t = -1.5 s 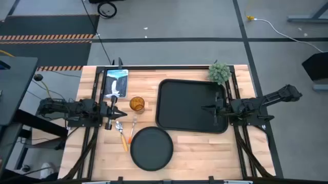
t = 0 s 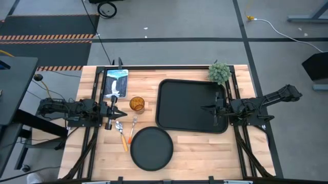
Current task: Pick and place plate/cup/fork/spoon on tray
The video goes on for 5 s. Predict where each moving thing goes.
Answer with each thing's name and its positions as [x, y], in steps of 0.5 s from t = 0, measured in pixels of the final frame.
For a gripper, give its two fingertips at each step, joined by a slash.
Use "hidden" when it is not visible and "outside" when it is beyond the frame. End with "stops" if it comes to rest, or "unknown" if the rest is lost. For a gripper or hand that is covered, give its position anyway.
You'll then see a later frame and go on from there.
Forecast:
amber cup: [137, 105] [137, 105] [137, 105] [137, 105] [137, 105] [137, 105] [137, 105] [137, 105] [138, 105] [139, 106] [148, 99]
left gripper: [127, 114]/[127, 114] [127, 113]/[127, 113] [128, 112]/[128, 112] [129, 108]/[129, 107] [133, 98]/[133, 97] [133, 98]/[135, 97] [132, 101]/[136, 98] [131, 104]/[137, 100] [133, 106]/[138, 103] [135, 108]/[138, 106] [146, 102]/[148, 100]

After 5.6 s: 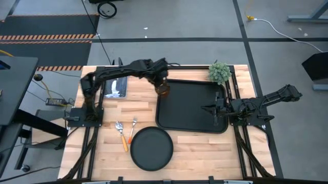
amber cup: [162, 89] [177, 93] [184, 98] [184, 98] [184, 98] [185, 98] [187, 98] [193, 97] [194, 97] [199, 95] [204, 94]
left gripper: [161, 91]/[163, 89] [175, 95]/[177, 93] [181, 100]/[183, 98] [180, 101]/[184, 98] [178, 100]/[184, 96] [174, 98]/[180, 94] [181, 101]/[184, 96] [187, 100]/[189, 98] [189, 101]/[190, 99] [193, 98]/[194, 97] [197, 96]/[198, 94]

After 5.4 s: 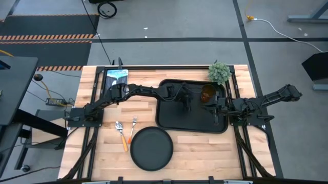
amber cup: [208, 93] [209, 93] [210, 92] [211, 91] [212, 91] [212, 91] [212, 91] [214, 91] [215, 90] stops
left gripper: [201, 94]/[201, 93] [202, 94]/[202, 93] [204, 95]/[204, 93] [205, 95]/[205, 94] [203, 93]/[203, 91] [203, 91]/[203, 89] [203, 92]/[203, 91] [208, 93]/[208, 91] [208, 93]/[208, 91] [206, 93]/[206, 91] [205, 94]/[205, 91]

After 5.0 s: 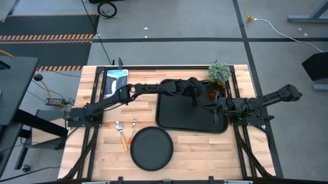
round black plate: [152, 149] [152, 149] [152, 149] [152, 149] [152, 149] [152, 149] [154, 146] [163, 132] [172, 118] [184, 106] [192, 103]
left gripper: [205, 94]/[205, 91] [186, 99]/[187, 96] [152, 111]/[155, 107] [140, 124]/[145, 120] [137, 133]/[142, 128] [139, 136]/[142, 132] [141, 132]/[143, 130] [150, 119]/[152, 117] [159, 106]/[161, 104] [173, 96]/[175, 94] [181, 93]/[183, 91]

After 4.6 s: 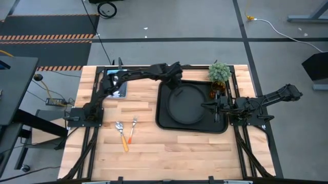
round black plate: [187, 104] [193, 104] [198, 106] [198, 107] [198, 108] [202, 111] [205, 112] stops
left gripper: [176, 94]/[178, 91] [182, 94]/[184, 91] [186, 96]/[187, 94] [185, 98]/[188, 94] [179, 98]/[183, 94] [185, 104]/[188, 100] [188, 106]/[190, 102] [186, 109]/[187, 107] [177, 113]/[178, 111] [161, 117]/[162, 115] [132, 124]/[137, 123]

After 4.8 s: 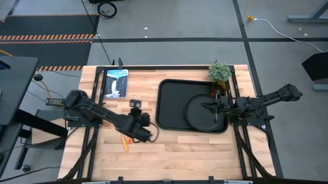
fork with orange handle: [132, 130] [132, 130] [132, 130] [132, 130] [132, 130] [133, 128] [145, 114] [159, 106] [170, 102] [176, 104] [178, 108]
spoon with yellow handle: [122, 136] [122, 136] [122, 136] [122, 136] [122, 136] [119, 137] [114, 134] stops
left gripper: [142, 123]/[146, 121] [117, 126]/[125, 125] [121, 129]/[129, 129] [125, 131]/[134, 133] [127, 131]/[135, 134] [131, 128]/[134, 129] [143, 116]/[145, 117] [157, 107]/[160, 108] [169, 103]/[171, 103] [174, 105]/[177, 105] [177, 108]/[179, 109]

